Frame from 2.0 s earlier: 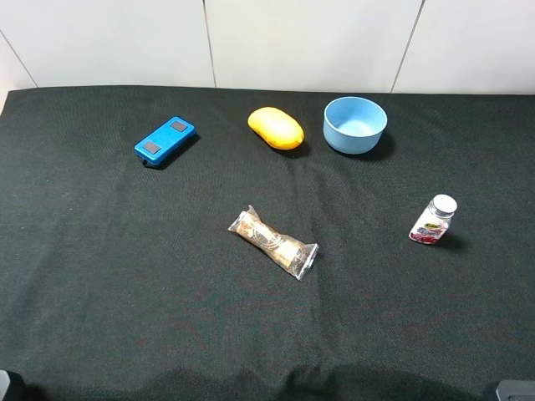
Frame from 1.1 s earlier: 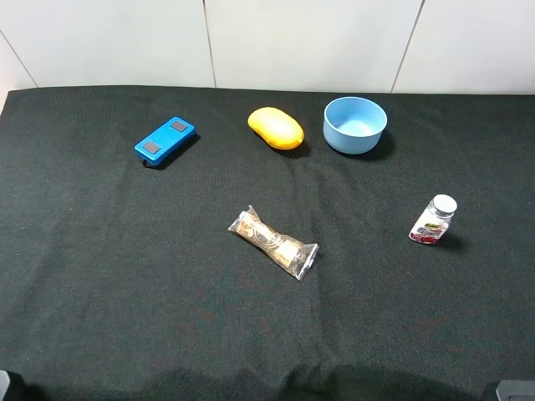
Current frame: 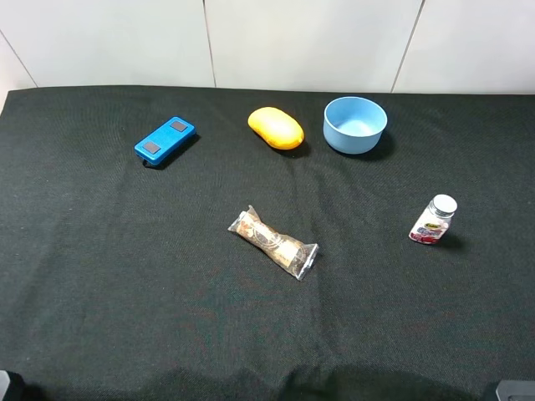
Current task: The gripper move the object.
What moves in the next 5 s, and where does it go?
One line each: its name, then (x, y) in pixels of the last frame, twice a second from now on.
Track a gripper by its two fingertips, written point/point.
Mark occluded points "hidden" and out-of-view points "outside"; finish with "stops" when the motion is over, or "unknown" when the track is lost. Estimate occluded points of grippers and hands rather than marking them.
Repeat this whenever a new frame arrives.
small white-capped bottle with red label: (433, 220) (433, 220) (433, 220) (433, 220) (433, 220) (433, 220) (435, 220) (438, 222) (439, 220) (451, 213) (457, 212)
black robot gripper: outside (497, 135)/(504, 138) (463, 158)/(512, 169) (430, 180)/(507, 196) (410, 205)/(480, 219) (402, 223)/(469, 237) (404, 231)/(459, 242) (415, 233)/(445, 240) (416, 231)/(447, 238) (426, 224)/(461, 233) (430, 224)/(469, 232)

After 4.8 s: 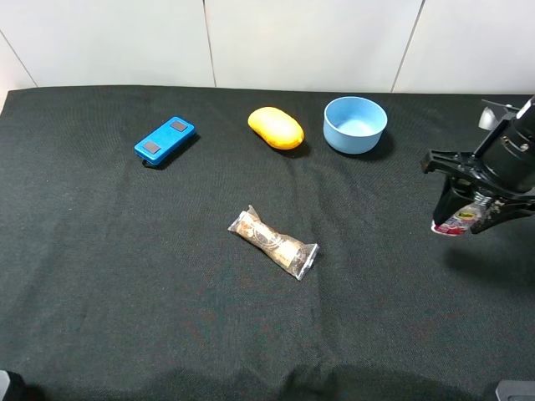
small white-capped bottle with red label: (462, 212) (445, 209) (397, 166) (334, 134) (263, 124) (236, 125) (208, 127) (187, 129) (194, 134) (199, 138) (197, 141)
black robot gripper: (436, 224)/(473, 232) (417, 222)/(458, 229) (369, 185)/(411, 183) (310, 155)/(350, 146) (244, 147)/(281, 135) (219, 147)/(252, 135) (194, 146)/(224, 136) (174, 147)/(202, 138) (182, 152)/(208, 144) (187, 157)/(213, 150) (182, 160)/(217, 151)

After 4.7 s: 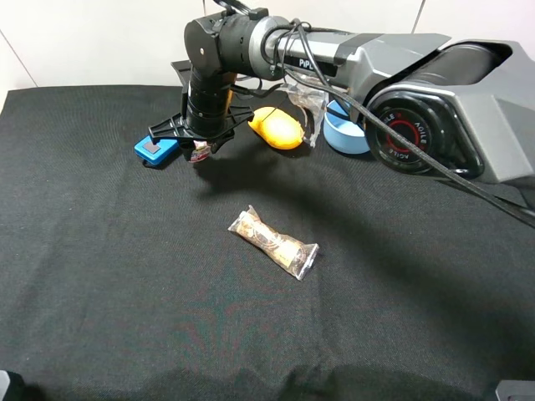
black robot gripper: (187, 160)/(213, 152) (180, 161)/(220, 150) (173, 162)/(225, 149) (175, 158)/(229, 142) (179, 149)/(236, 128) (182, 132)/(240, 108) (185, 101)/(247, 76) (221, 102)/(287, 71) (305, 125)/(355, 99) (410, 152)/(426, 157) (480, 168)/(490, 186)

